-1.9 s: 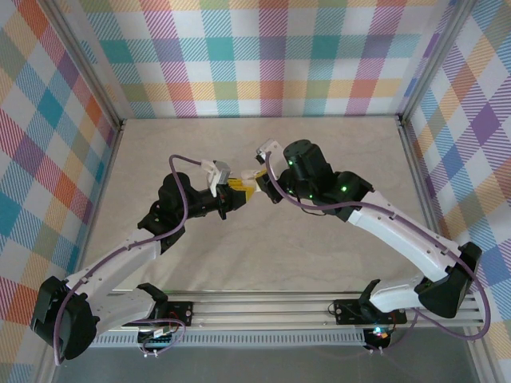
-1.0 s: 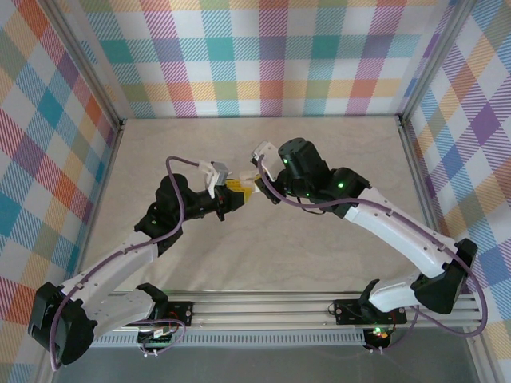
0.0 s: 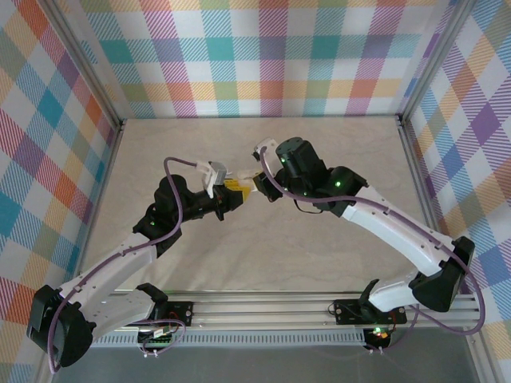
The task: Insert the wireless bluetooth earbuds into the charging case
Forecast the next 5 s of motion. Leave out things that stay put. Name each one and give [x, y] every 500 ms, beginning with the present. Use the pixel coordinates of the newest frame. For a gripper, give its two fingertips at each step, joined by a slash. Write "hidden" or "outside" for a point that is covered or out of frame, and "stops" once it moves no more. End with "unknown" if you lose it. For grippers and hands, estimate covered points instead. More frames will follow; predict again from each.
white charging case: [247, 180] [245, 178] [244, 177] [244, 176] [243, 176] [242, 175] [242, 174] [238, 173] [228, 180] [216, 191] [207, 194]
white earbud: [252, 176] [250, 174] [248, 174] [247, 173] [245, 173] [244, 172] [244, 172] [242, 171] hidden [228, 172] [228, 172]
robot's left gripper: [246, 186]/[248, 189] [245, 183]/[248, 185] [245, 182]/[248, 184] [245, 181]/[248, 184] [245, 181]/[247, 183] [244, 179]/[246, 182] [244, 179]/[246, 182] [238, 179]/[240, 182] [225, 188]/[228, 191] [213, 198]/[216, 201] [205, 201]/[209, 204]
robot's right gripper: [255, 179]/[259, 176] [254, 174]/[258, 172] [251, 174]/[258, 171] [247, 175]/[256, 171] [247, 175]/[256, 171] [245, 172]/[254, 169] [244, 172]/[254, 168] [242, 161]/[250, 158] [251, 149]/[260, 147] [228, 160]/[236, 159] [215, 159]/[227, 156]

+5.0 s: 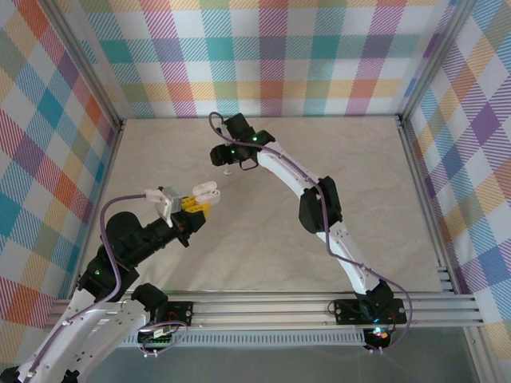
white earbud: [228, 172] hidden hidden hidden [226, 173] hidden hidden hidden hidden hidden [267, 209]
robot's right gripper: [215, 159]/[227, 156] [217, 168]/[228, 166] [219, 171]/[228, 170] [232, 183]/[235, 182] [228, 179]/[240, 176] [216, 170]/[228, 167] [218, 172]/[225, 170] [222, 174]/[227, 173] [224, 174]/[228, 173] [240, 188]/[245, 187] [268, 206]/[274, 205]

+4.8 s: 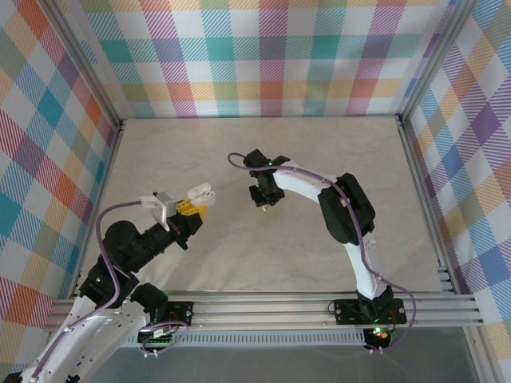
white charging case: [202, 195] [206, 193] [210, 191] [213, 191] [213, 191] [212, 191] [212, 191] [216, 190] [219, 191] stops
white earbud: [263, 207] [272, 211] [279, 214] [279, 214] [279, 214] [280, 216] [283, 228] [283, 233] [283, 233] [284, 233] hidden
robot's left gripper: [201, 203]/[204, 206] [207, 201]/[211, 203] [210, 199]/[213, 201] [212, 198]/[215, 200] [213, 198]/[216, 200] [212, 198]/[215, 200] [211, 198]/[214, 200] [215, 197]/[218, 199] [217, 199]/[220, 201] stops
robot's right gripper: [261, 202]/[266, 201] [273, 204]/[281, 203] [273, 201]/[283, 201] [281, 211]/[283, 211] [279, 212]/[281, 212] [277, 208]/[278, 208] [275, 206]/[276, 206] [282, 212]/[294, 213] [280, 229]/[290, 230] [285, 231]/[288, 232] [270, 222]/[272, 222]

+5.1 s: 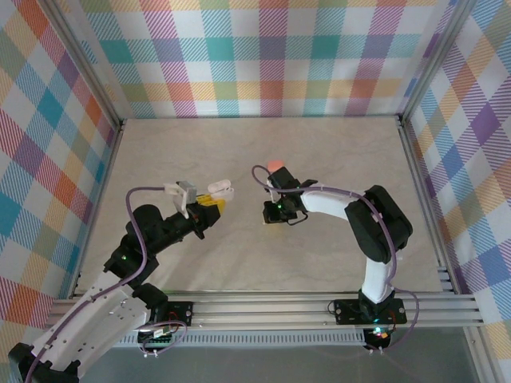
white charging case: [221, 191] [226, 192] [224, 191] [225, 192] [225, 192] [226, 192] [232, 199] [238, 203] [243, 201] [249, 198] [251, 198]
white earbud: hidden hidden [268, 223] [268, 223] [268, 223] [267, 223] [268, 220] [275, 199] [268, 192] [258, 190] hidden
robot's left gripper: [220, 199]/[223, 201] [224, 199]/[227, 201] [223, 199]/[226, 201] [224, 199]/[227, 201] [224, 199]/[227, 201] [224, 199]/[227, 201] [230, 205]/[232, 207] [235, 209]/[237, 211] [243, 209]/[245, 211] [247, 204]/[248, 207] [249, 204]/[251, 207]
robot's right gripper: [266, 219]/[268, 219] [262, 220]/[266, 219] [274, 219]/[281, 218] [273, 225]/[279, 225] [268, 221]/[273, 221] [267, 221]/[272, 221] [271, 219]/[273, 219] [277, 197]/[278, 196] [283, 183]/[284, 182] [264, 185]/[264, 184] [248, 193]/[248, 192]

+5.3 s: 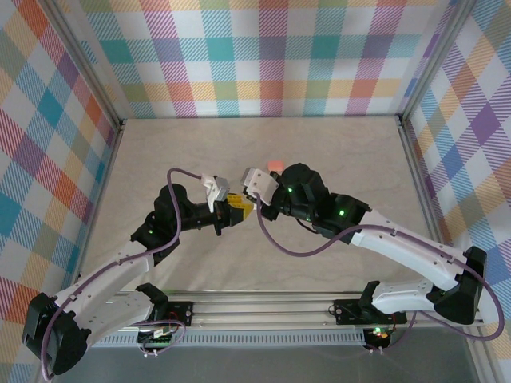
white charging case: [252, 198] [230, 199] [223, 201] [221, 204] [222, 205] [226, 206] [225, 204] [224, 205] stops
robot's left gripper: [249, 204]/[251, 207] [228, 203]/[231, 205] [221, 208]/[225, 209] [220, 210]/[224, 211] [222, 211]/[225, 212] [225, 211]/[229, 212] [224, 210]/[227, 211] stops
robot's right gripper: [247, 188]/[248, 188] [264, 176]/[265, 175] [268, 219]/[269, 219] [266, 222]/[271, 220] [266, 218]/[276, 221] [262, 226]/[268, 231] [256, 220]/[262, 224] [261, 216]/[267, 220] [257, 211]/[263, 215] [256, 209]/[264, 213] [255, 215]/[265, 220]

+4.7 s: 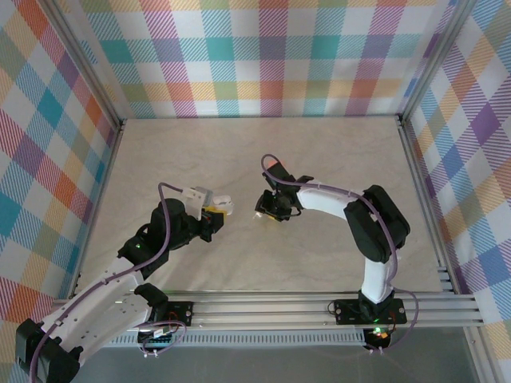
robot's right gripper: [259, 211]/[269, 215] [254, 219]/[264, 224] [254, 214]/[262, 217] [257, 211]/[265, 214] [254, 209]/[260, 211] [251, 210]/[259, 211] [253, 205]/[264, 208] [247, 211]/[257, 216] [249, 210]/[258, 215] [250, 212]/[259, 216] [252, 213]/[260, 217]

